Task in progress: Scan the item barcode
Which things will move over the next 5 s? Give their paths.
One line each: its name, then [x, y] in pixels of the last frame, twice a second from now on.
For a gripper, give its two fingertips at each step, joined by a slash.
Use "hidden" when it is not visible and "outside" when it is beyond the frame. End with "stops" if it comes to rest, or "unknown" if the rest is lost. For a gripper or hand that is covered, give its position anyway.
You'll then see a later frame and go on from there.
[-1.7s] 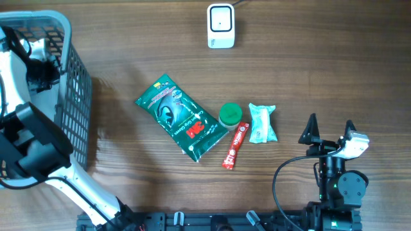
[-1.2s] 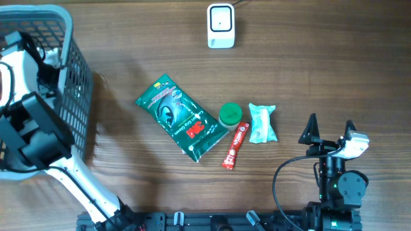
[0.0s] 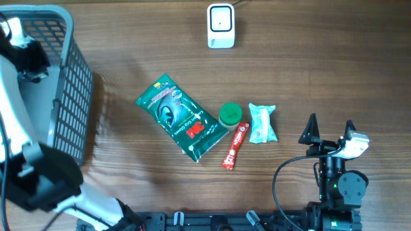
small green and white gum pack: [33, 76] [135, 60] [249, 48] [291, 112] [298, 111] [298, 111] [298, 111] [298, 111] [298, 111] [298, 111] hidden
robot's left gripper: [39, 64]/[45, 62] [91, 31]/[99, 31] [243, 59]/[249, 62] [296, 108]/[302, 109] [267, 80]/[283, 82] outside outside outside/[56, 78] [11, 182]/[92, 190] [7, 213]/[88, 219] outside/[64, 216]
robot's right gripper: [313, 115]/[346, 120] [313, 115]/[346, 120] [313, 115]/[346, 120] [313, 115]/[346, 120] [313, 115]/[346, 120] [313, 115]/[346, 120] [313, 115]/[346, 120] [313, 115]/[346, 120] [290, 121]/[301, 122] [278, 135]/[291, 142] [269, 109]/[295, 119]

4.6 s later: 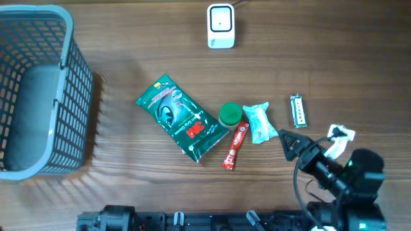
light teal wipes packet: [260, 123] [260, 123] [260, 123] [261, 123] [259, 123] [258, 123] [258, 125] [258, 129] [258, 130] [258, 132] [268, 121]
robot's left gripper: outside/[80, 220] outside/[72, 205] [80, 151]/[128, 158] [87, 150]/[133, 158] [94, 156]/[136, 165] [98, 162]/[139, 170] stops
robot's right gripper: [281, 132]/[296, 141] [261, 111]/[288, 118] [255, 107]/[285, 112] [256, 122]/[273, 127] [245, 119]/[265, 126] [271, 112]/[272, 112] [263, 132]/[264, 132] [259, 116]/[285, 127] [257, 112]/[281, 119] [259, 123]/[265, 124] [260, 110]/[262, 111]

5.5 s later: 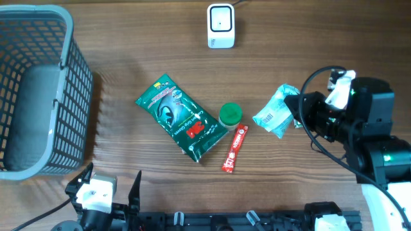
light teal wipes packet: [277, 111] [274, 74] hidden hidden hidden [225, 8] [235, 11] hidden hidden hidden [410, 103]
robot's right gripper: [288, 100]/[289, 101] [286, 72]/[288, 73] [266, 6]/[269, 7] [228, 2]/[230, 2] outside [215, 3]/[217, 2] outside outside [410, 88]/outside [354, 26]/[377, 44] [283, 98]/[312, 104]

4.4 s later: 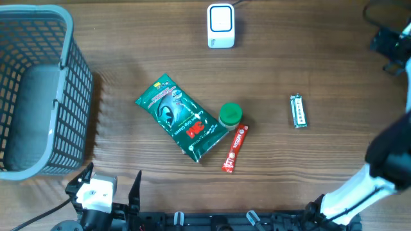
small green and white gum pack: [298, 111] [298, 111] [298, 111] [296, 112] [294, 112] [279, 108] [257, 91] [249, 59] hidden [225, 12] [273, 9]
robot's right gripper: [372, 35]/[400, 52] [288, 82]/[317, 91] [284, 101]/[310, 106] [287, 106]/[300, 107] [286, 103]/[304, 105] [271, 96]/[275, 97] [252, 84]/[252, 84] [248, 44]/[251, 44] outside [214, 2]/[216, 1] outside

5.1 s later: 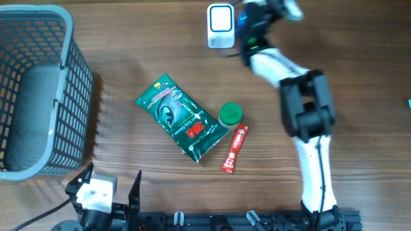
small green and white gum pack: [291, 8] hidden [397, 95] stops
small jar with green lid: [230, 116] [230, 116] [230, 116] [230, 116] [230, 116] [230, 116] [233, 117] [263, 107] [263, 107] [262, 109] [261, 111]
robot's right gripper: outside [399, 79]/[404, 79] outside [278, 56]/[301, 77] [231, 97]/[251, 124] [226, 102]/[240, 128] [225, 111]/[242, 121] [251, 101]/[277, 93] [252, 91]/[284, 92] [250, 105]/[280, 107] [248, 108]/[269, 110]

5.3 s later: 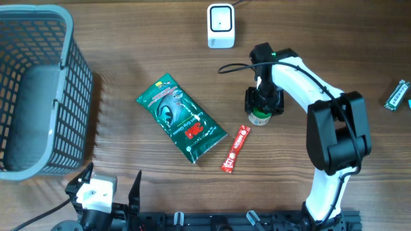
small jar with green lid: [261, 112] [258, 124] [239, 138] [227, 146] hidden hidden hidden hidden [378, 79] [392, 83] hidden
robot's right gripper: [250, 113]/[268, 115] [243, 126]/[263, 128] [225, 143]/[244, 141] [221, 177]/[241, 170] [211, 84]/[232, 79] [219, 1]/outside [212, 7]/[232, 2] [289, 18]/[310, 15] [376, 75]/[396, 84] [387, 35]/[403, 60] [241, 104]/[268, 116]

